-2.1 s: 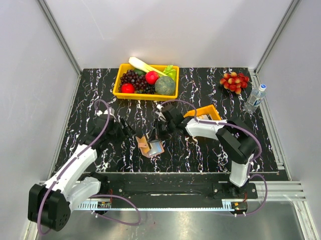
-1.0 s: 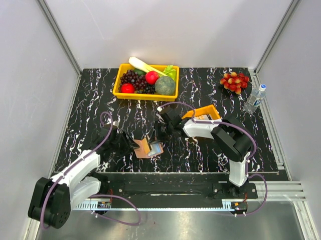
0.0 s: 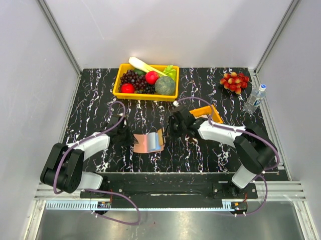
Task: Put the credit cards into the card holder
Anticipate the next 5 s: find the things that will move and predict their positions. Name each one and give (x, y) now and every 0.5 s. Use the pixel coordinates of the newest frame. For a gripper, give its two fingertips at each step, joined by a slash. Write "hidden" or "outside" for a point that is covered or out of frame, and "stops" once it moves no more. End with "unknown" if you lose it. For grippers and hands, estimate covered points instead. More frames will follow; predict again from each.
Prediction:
gold credit card: (161, 136) (162, 137) (162, 138) (160, 137) (153, 135) (148, 134) (151, 136) (151, 138) (151, 139) (156, 138) (158, 138)
robot's left gripper: (136, 142)/(137, 141) (136, 141)/(137, 140) (136, 141)/(137, 140) (137, 140)/(138, 140) (137, 140)/(138, 139) (137, 139)/(139, 138) (137, 139)/(139, 138) (136, 139)/(141, 136) (130, 138)/(139, 134) (138, 139)/(141, 138) (139, 139)/(141, 138)
robot's right gripper: (163, 135)/(163, 135) (166, 134)/(166, 134) (164, 137)/(164, 137) (159, 137)/(159, 137) (155, 135)/(155, 135) (150, 133)/(150, 133) (156, 134)/(156, 134) (153, 137)/(153, 137) (154, 138)/(154, 138) (156, 136)/(156, 136) (161, 137)/(161, 137)

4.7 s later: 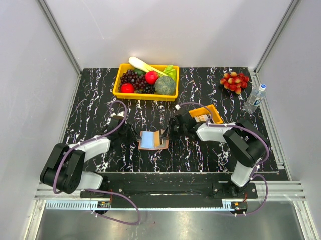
gold credit card: (159, 138) (158, 138) (157, 139) (156, 140) (154, 140) (152, 140) (152, 140) (149, 140) stops
robot's left gripper: (138, 139)/(140, 138) (139, 139)/(141, 138) (139, 139)/(140, 138) (139, 139)/(140, 139) (139, 139)/(139, 139) (139, 139)/(139, 139) (140, 140)/(140, 140) (140, 140)/(140, 140) (140, 141)/(140, 141) (136, 143)/(141, 141) (137, 135)/(145, 132)
robot's right gripper: (161, 137)/(161, 137) (160, 138)/(160, 138) (161, 139)/(161, 139) (159, 140)/(159, 140) (156, 140)/(156, 140) (154, 140)/(156, 141) (155, 140)/(158, 142) (151, 141)/(153, 142) (154, 138)/(158, 139) (159, 141)/(161, 141) (159, 139)/(162, 140)

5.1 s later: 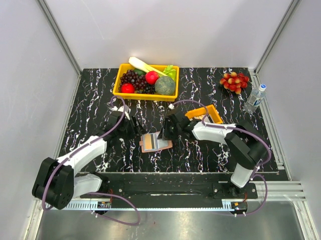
small orange bin of cards: (204, 119) (200, 123) (200, 124) (201, 123) (202, 123) (203, 122) (203, 122) (203, 123) (202, 123) (201, 125) (200, 127)
robot's left gripper: (137, 135)/(146, 132) (145, 130)/(154, 128) (170, 116)/(180, 115) (178, 129)/(187, 128) (180, 130)/(187, 129) (182, 129)/(187, 129) (184, 128)/(189, 127) (184, 128)/(190, 127) (185, 128)/(189, 127) (185, 129)/(188, 128) (184, 129)/(187, 128)
robot's right gripper: (159, 138)/(162, 138) (165, 126)/(169, 127) (197, 112)/(200, 114) (195, 117)/(198, 118) (194, 119)/(197, 120) (196, 116)/(199, 117) (195, 118)/(198, 119) (195, 118)/(196, 119) (191, 120)/(191, 120) (190, 121)/(191, 121) (188, 123)/(188, 123)

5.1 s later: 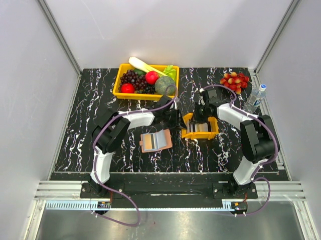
silver credit card: (191, 126) (196, 116) (190, 114) hidden (153, 137) (159, 140) (165, 140) (167, 140) (166, 140) (166, 140) (163, 138)
robot's left gripper: (182, 129)/(186, 128) (178, 125)/(187, 123) (168, 118)/(177, 116) (137, 123)/(149, 118) (125, 142)/(134, 137) (130, 141)/(137, 138) (136, 141)/(143, 138) (139, 141)/(146, 139) (142, 144)/(147, 142) (144, 145)/(144, 145) (145, 138)/(145, 138)
robot's right gripper: (190, 123)/(190, 123) (198, 111)/(198, 111) (193, 107)/(193, 107) (177, 108)/(177, 108) (155, 130)/(155, 130) (156, 135)/(156, 135) (164, 133)/(164, 133) stops

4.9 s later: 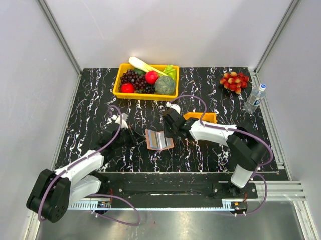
silver credit card: (164, 139) (160, 135) (156, 133) (154, 134) (153, 135) (152, 135) (153, 136) (160, 137) (160, 139) stops
robot's left gripper: (145, 138)/(145, 138) (145, 140)/(145, 140) (145, 139)/(145, 139) (145, 139)/(145, 139) (145, 138)/(145, 138) (145, 138)/(145, 138) (145, 139)/(145, 139) (139, 144)/(139, 144) stops
robot's right gripper: (166, 134)/(166, 134) (165, 128)/(165, 128) (157, 126)/(157, 126) (153, 126)/(153, 126) (153, 128)/(153, 128) (152, 127)/(152, 127) (154, 129)/(154, 129) (160, 129)/(160, 129) (162, 133)/(162, 133) (163, 134)/(163, 134) (160, 135)/(160, 135)

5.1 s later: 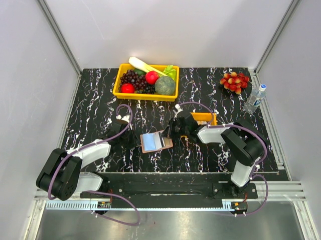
silver credit card: (160, 140) (159, 140) (156, 141) (154, 142) (153, 143) (151, 143) (150, 143) (149, 143) stops
robot's left gripper: (140, 143)/(140, 143) (140, 143)/(140, 143) (140, 143)/(140, 143) (140, 143)/(140, 143) (140, 143)/(140, 143) (141, 143)/(141, 143) (140, 143)/(140, 143) (132, 143)/(139, 141) (133, 129)/(143, 127) (159, 118)/(168, 117) (172, 125)/(178, 124)
robot's right gripper: (161, 135)/(161, 135) (162, 135)/(162, 135) (160, 136)/(160, 136) (156, 137)/(156, 137) (154, 139)/(157, 140) (151, 142)/(155, 143) (151, 142)/(155, 143) (157, 133)/(163, 133) (181, 119)/(190, 120) (193, 118)/(197, 119) (194, 121)/(197, 122)

